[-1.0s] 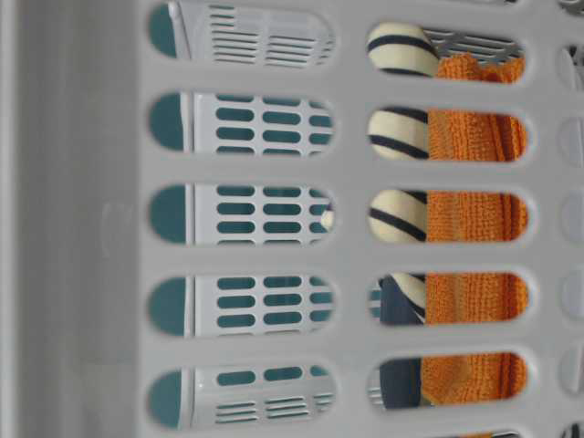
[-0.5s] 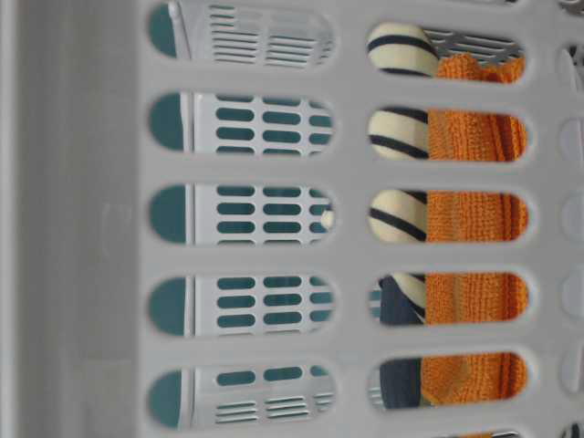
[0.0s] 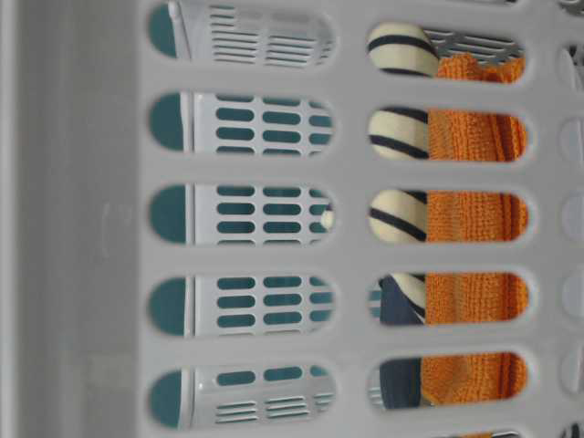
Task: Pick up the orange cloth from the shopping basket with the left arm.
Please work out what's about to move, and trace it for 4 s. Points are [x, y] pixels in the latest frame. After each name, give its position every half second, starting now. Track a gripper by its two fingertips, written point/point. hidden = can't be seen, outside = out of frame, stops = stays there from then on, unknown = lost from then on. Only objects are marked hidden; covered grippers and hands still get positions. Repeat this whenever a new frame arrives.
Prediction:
orange cloth: [478, 230] [478, 230] [479, 230] [437, 233] [198, 237] hidden hidden hidden hidden
robot gripper: outside [285, 230]/[299, 247] [471, 233]/[472, 254] [523, 241]/[527, 261] outside outside outside outside outside

